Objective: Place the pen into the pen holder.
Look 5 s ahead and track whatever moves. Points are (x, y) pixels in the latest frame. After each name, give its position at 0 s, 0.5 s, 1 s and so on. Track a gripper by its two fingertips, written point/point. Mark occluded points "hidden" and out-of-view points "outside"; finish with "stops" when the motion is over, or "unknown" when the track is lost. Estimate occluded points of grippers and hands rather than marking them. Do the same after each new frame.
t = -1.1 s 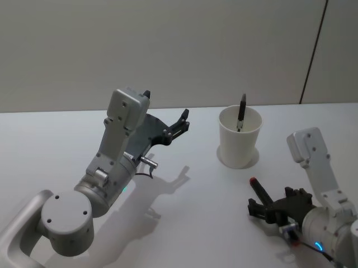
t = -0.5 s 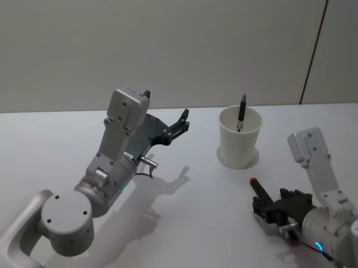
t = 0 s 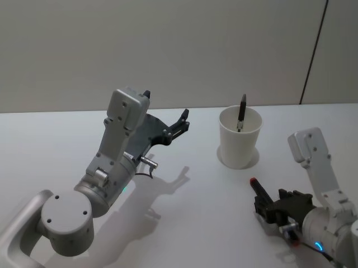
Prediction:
black marker with red ends: (274, 212) (274, 210) (275, 209) (271, 196) (266, 174) (273, 137) (278, 109) (270, 96) (260, 88) (251, 83) (243, 84)
robot's right gripper: (258, 200)/(279, 193) (263, 198)/(272, 195) (264, 197)/(271, 195) (258, 184)/(265, 182) (254, 157)/(260, 155) (263, 119)/(270, 117) (271, 91)/(279, 89) (260, 78)/(268, 76) (249, 73)/(256, 70) (242, 65)/(249, 62) (233, 68)/(240, 65)

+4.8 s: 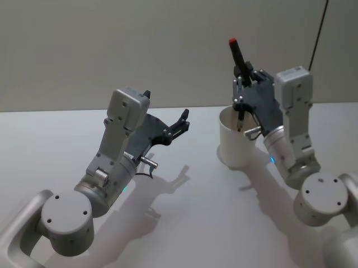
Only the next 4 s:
black marker with red ends: (247, 82) (238, 86) (232, 110) (232, 118) stops
robot's right gripper: (237, 66)/(244, 64) (228, 70)/(235, 67) (220, 73)/(234, 67) (210, 77)/(242, 64) (216, 77)/(254, 64) (237, 81)/(276, 72) (246, 88)/(285, 79) (264, 109)/(303, 98) (275, 123)/(313, 111)

